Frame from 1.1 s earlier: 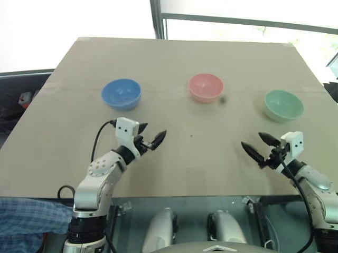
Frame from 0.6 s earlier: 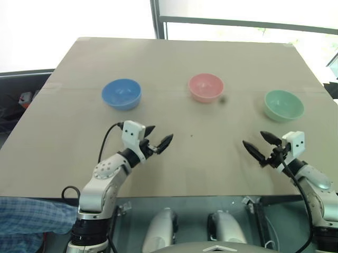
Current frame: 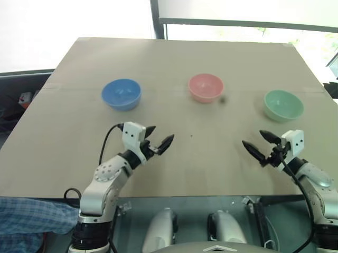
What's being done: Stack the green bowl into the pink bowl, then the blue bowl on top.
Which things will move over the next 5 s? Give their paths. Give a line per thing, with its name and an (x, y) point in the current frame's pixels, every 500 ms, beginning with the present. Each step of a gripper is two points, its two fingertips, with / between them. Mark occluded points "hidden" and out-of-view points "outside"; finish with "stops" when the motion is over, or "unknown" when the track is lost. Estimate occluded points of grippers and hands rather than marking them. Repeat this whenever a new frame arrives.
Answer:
pink bowl: (206, 88) (203, 87) (203, 87) (203, 86) (207, 90) (206, 109) (202, 129) stops
left gripper: (156, 126)/(174, 134) (154, 118)/(171, 124) (148, 124)/(166, 130) (147, 126)/(165, 131) (148, 126)/(166, 131) (151, 124)/(170, 130) (155, 120)/(174, 128) (165, 116)/(183, 125) (173, 115)/(190, 125) stops
right gripper: (259, 130)/(242, 140) (237, 91)/(220, 109) (217, 93)/(203, 112) (206, 92)/(197, 105) (206, 102)/(201, 108) (204, 119)/(200, 130) (199, 130)/(195, 153) (280, 92)/(264, 105) (286, 107)/(272, 121) (283, 106)/(269, 120) (276, 111)/(268, 119)

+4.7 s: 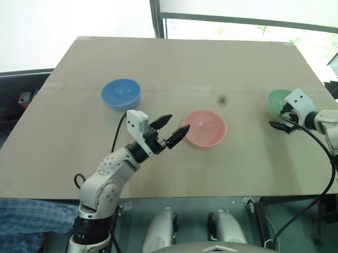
green bowl: (286, 105) (289, 105) (251, 104) (214, 103) (206, 117) (205, 126) stops
blue bowl: (121, 94) (121, 94) (121, 94) (121, 94) (121, 94) (121, 94) (120, 94) (117, 93) (136, 91) (184, 100) (210, 112)
left gripper: (173, 115)/(190, 124) (172, 116)/(189, 126) (161, 114)/(176, 130) (150, 111)/(164, 133) (139, 106)/(156, 123) (128, 98)/(148, 109) (123, 98)/(141, 109) (126, 99)/(135, 105) (147, 98)/(151, 102) (186, 112)/(187, 118) (205, 109)/(205, 119)
right gripper: (281, 108)/(268, 122) (273, 113)/(268, 116) (243, 114)/(236, 120) (213, 115)/(204, 124) (219, 105)/(213, 114) (240, 88)/(236, 99) (255, 88)/(251, 100) (256, 90)/(251, 102) (255, 91)/(251, 103) (251, 94)/(247, 106) (250, 97)/(246, 109)

